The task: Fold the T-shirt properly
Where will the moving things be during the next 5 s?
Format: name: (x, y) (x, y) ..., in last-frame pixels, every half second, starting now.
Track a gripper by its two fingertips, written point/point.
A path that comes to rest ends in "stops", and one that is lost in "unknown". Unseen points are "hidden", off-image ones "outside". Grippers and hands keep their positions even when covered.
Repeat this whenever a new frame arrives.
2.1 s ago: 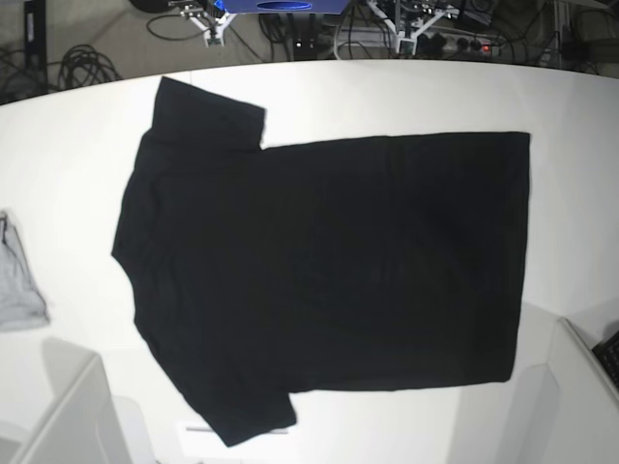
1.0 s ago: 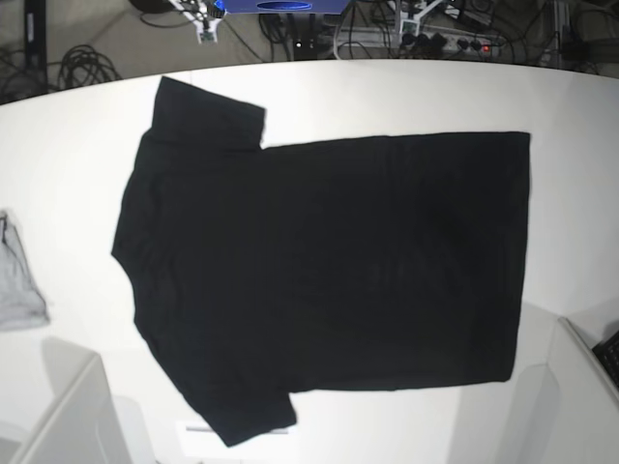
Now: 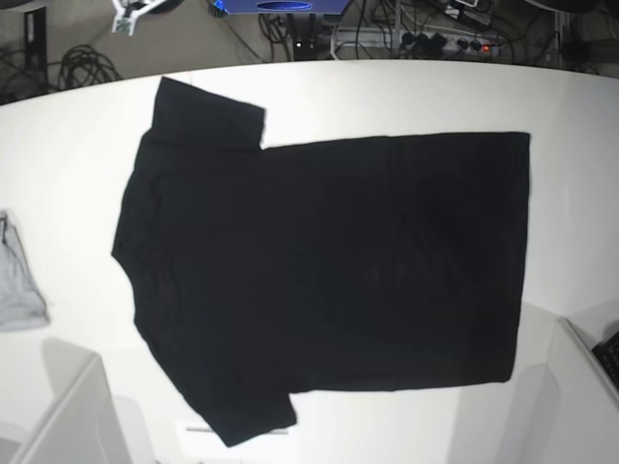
robot's left gripper: (455, 7)/(455, 7) (469, 40)/(469, 39) (538, 79)/(526, 78) (539, 96)/(526, 98) (539, 109)/(526, 111) (550, 122)/(540, 126) (555, 121)/(547, 126) (541, 135)/(533, 141) (523, 146)/(515, 152) (521, 151)/(519, 152) (519, 141)/(519, 141)
robot's right gripper: (142, 7)/(142, 7) (86, 79)/(86, 79) (171, 149)/(145, 144) (137, 158)/(114, 144) (160, 143)/(138, 129) (169, 136)/(152, 126) (166, 131)/(165, 131) (166, 132)/(165, 131) (166, 132)/(165, 132) (164, 132)/(163, 132) (155, 125)/(154, 124)

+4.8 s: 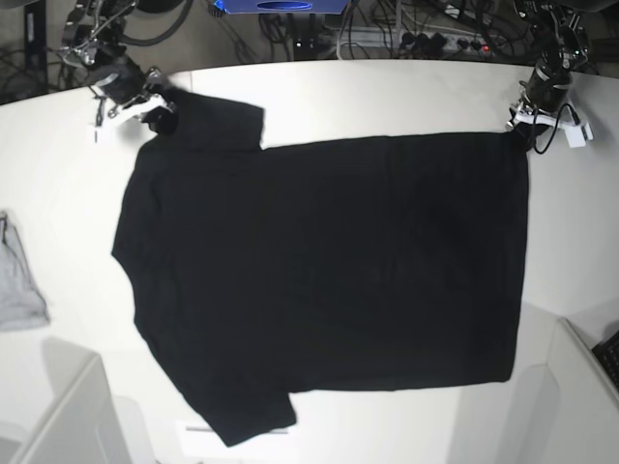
black T-shirt: (314, 263) (315, 245) (314, 235) (315, 233) (317, 243) (318, 255) (319, 263) (319, 267) (319, 270) (319, 274) (321, 276)
robot's left gripper: (519, 151)/(518, 152) (522, 130)/(521, 130) (522, 112)/(521, 112) (525, 137)/(524, 137) (532, 157)/(531, 157) (537, 162)/(536, 163) (540, 177)/(539, 178) (528, 189)/(527, 189) (532, 204)/(531, 205) (530, 207)/(530, 208) (550, 210)/(549, 210)
robot's right gripper: (162, 133)/(161, 133) (150, 115)/(149, 114) (139, 105)/(138, 104) (139, 156)/(138, 155) (134, 191)/(133, 190) (166, 219)/(165, 219) (169, 244)/(168, 244) (176, 258)/(175, 258) (179, 265)/(178, 265) (172, 275)/(171, 275) (171, 277)/(171, 276)

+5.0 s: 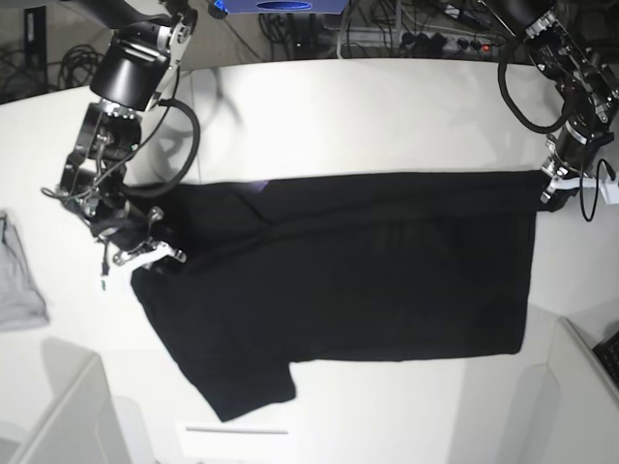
black T-shirt: (321, 276) (321, 276) (320, 276) (320, 276) (320, 276) (320, 276) (320, 276) (320, 276) (320, 276) (318, 274) (315, 258)
robot's left gripper: (550, 210)/(549, 210) (543, 218)/(543, 219) (545, 221)/(544, 222) (553, 212)/(544, 228) (574, 209)/(570, 216) (591, 143)/(576, 177) (576, 141)/(563, 177) (548, 184)/(529, 218) (537, 199)/(520, 233) (524, 202)/(523, 204) (523, 190)/(522, 192)
robot's right gripper: (171, 277)/(171, 276) (171, 282)/(171, 281) (171, 285)/(171, 285) (170, 299)/(151, 286) (126, 238)/(111, 217) (124, 199)/(112, 175) (132, 219)/(122, 195) (138, 222)/(127, 199) (138, 226)/(128, 203) (137, 209)/(136, 208) (115, 193)/(115, 192)

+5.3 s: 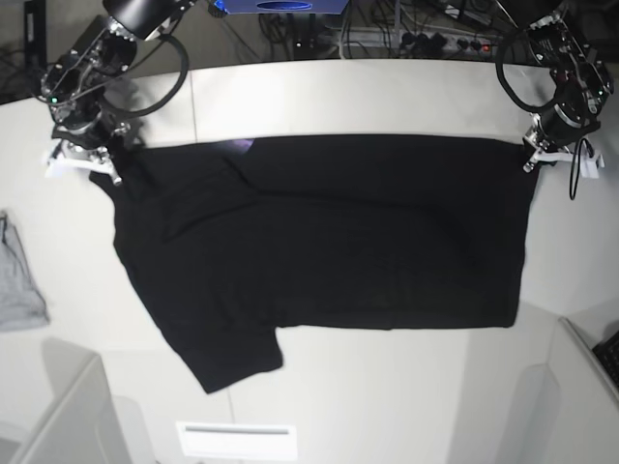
black T-shirt: (313, 239) (311, 213) (311, 194) (310, 182) (310, 178) stops
robot's left gripper: (528, 171)/(526, 173) (532, 147)/(531, 149) (533, 126)/(531, 128) (534, 111)/(532, 112) (542, 99)/(528, 110) (594, 86)/(574, 115) (575, 132)/(552, 158) (590, 161)/(563, 185) stops
robot's right gripper: (113, 174)/(112, 173) (108, 142)/(107, 141) (109, 118)/(108, 117) (110, 108)/(110, 107) (110, 108)/(105, 96) (77, 111)/(70, 88) (124, 190)/(113, 172) (155, 298)/(137, 283) (167, 313)/(139, 302) (184, 309)/(154, 301) (176, 304)/(162, 301)

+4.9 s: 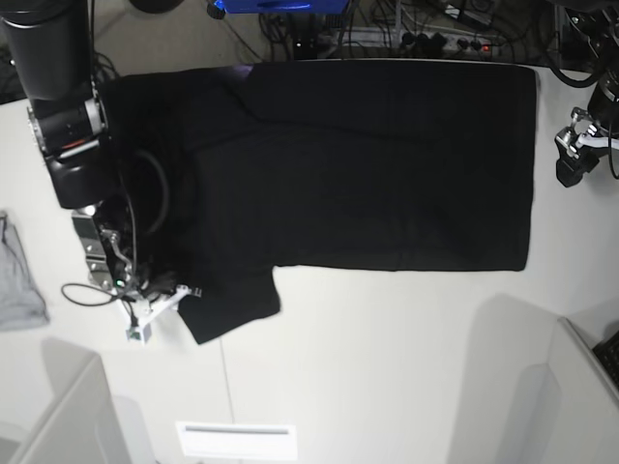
robot's left gripper: (591, 161)/(564, 184) (590, 172)/(561, 196) (573, 243)/(538, 270) (561, 266)/(522, 290) (548, 269)/(507, 289) (533, 273)/(490, 290) (520, 276)/(496, 285) (509, 275)/(508, 276) (501, 283)/(500, 284) (496, 287)/(495, 287) (517, 279)/(516, 279)
robot's right gripper: (178, 305)/(160, 301) (169, 302)/(169, 302) (170, 302)/(170, 302) (170, 302)/(170, 302) (170, 302)/(170, 302) (170, 303)/(170, 303) (170, 303)/(170, 303) (170, 303)/(170, 303) (169, 307)/(168, 307) (158, 321)/(157, 321) (149, 308)/(149, 308)

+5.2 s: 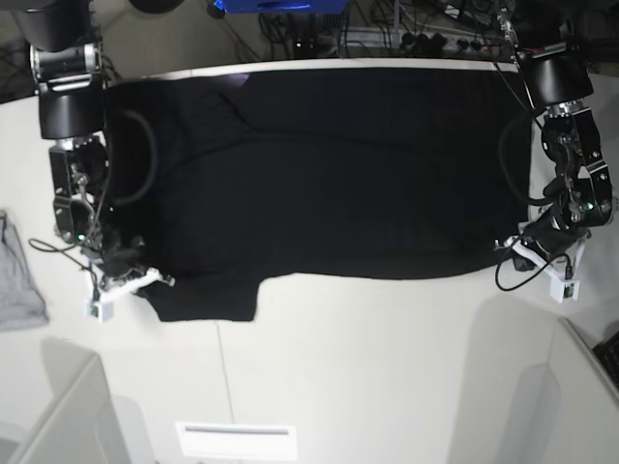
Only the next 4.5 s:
black T-shirt: (310, 179) (309, 170) (307, 160) (307, 153) (308, 145) (308, 138) (308, 134) (308, 131) stops
robot's left gripper: (515, 270)/(513, 270) (530, 255)/(529, 255) (511, 231)/(509, 231) (520, 212)/(519, 212) (524, 196)/(523, 196) (527, 182)/(526, 182) (526, 175)/(525, 175) (524, 153)/(523, 153) (521, 135)/(520, 135) (526, 132)/(524, 132)
robot's right gripper: (146, 301)/(146, 300) (135, 288)/(135, 288) (124, 266)/(123, 266) (107, 251)/(107, 251) (102, 223)/(101, 223) (106, 201)/(106, 201) (105, 184)/(104, 184) (96, 173)/(95, 173) (107, 161)/(107, 161) (111, 145)/(110, 145)

